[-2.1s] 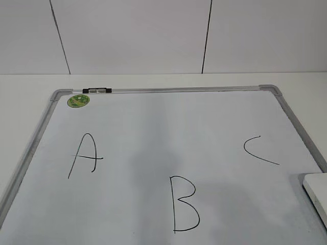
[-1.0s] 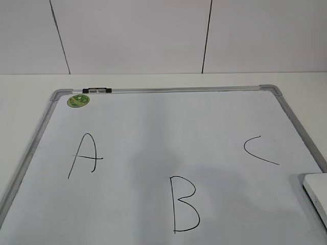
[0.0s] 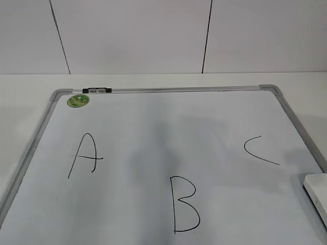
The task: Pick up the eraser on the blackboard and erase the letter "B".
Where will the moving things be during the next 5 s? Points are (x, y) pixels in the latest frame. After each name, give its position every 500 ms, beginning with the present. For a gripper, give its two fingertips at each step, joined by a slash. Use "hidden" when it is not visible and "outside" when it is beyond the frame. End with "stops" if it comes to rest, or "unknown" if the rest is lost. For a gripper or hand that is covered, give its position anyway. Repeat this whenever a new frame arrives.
robot's left gripper: outside outside/(13, 121) (29, 134)/(41, 134) (42, 136)/(53, 137) (47, 141)/(57, 141) (44, 137)/(54, 138) (42, 138)/(51, 137) (42, 142)/(50, 142) (46, 142)/(48, 142) stops

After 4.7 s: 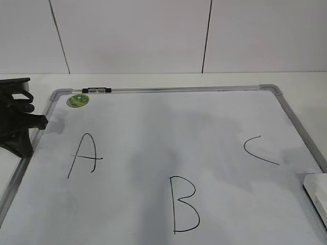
white rectangular eraser: (323, 200) (323, 200) (323, 200) (323, 200) (323, 200) (323, 200) (324, 190) (303, 189) (233, 185) (224, 188) (179, 215)
robot's right gripper: outside outside (322, 208)/outside (320, 212)/outside (321, 213)/outside (322, 213)/outside (326, 206)/outside (274, 186)/(306, 185) (213, 185)/(240, 179) (200, 191)/(226, 182) (136, 237)/(164, 216)

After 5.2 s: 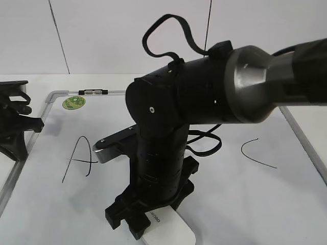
white rectangular eraser: (165, 224) (183, 194) (211, 172) (193, 185) (176, 199) (179, 183) (209, 152) (260, 124) (288, 120) (295, 131) (299, 135)
robot's right gripper: (132, 241)/(160, 219) (162, 196)/(190, 187) (192, 176)/(217, 170) (130, 229)/(158, 208) (125, 229)/(153, 208) (167, 174)/(192, 166) (176, 145)/(201, 140) (238, 114)/(264, 115) (275, 111)/(301, 111) (278, 131)/(304, 132) (282, 132)/(309, 131)

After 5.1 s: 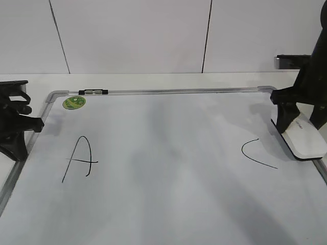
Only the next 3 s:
white rectangular eraser: (299, 135) (298, 138) (296, 140) stops
robot's left gripper: (44, 146)/(45, 146) (44, 146)/(45, 146) (44, 146)/(45, 146) (44, 146)/(44, 146) (44, 146)/(44, 146) (44, 146)/(45, 146) (36, 144)/(49, 145)
robot's right gripper: (282, 132)/(309, 131) (281, 132)/(307, 132) (280, 137)/(306, 136) (280, 137)/(306, 136) (276, 134)/(308, 134) (274, 82)/(303, 84) (284, 45)/(315, 50)

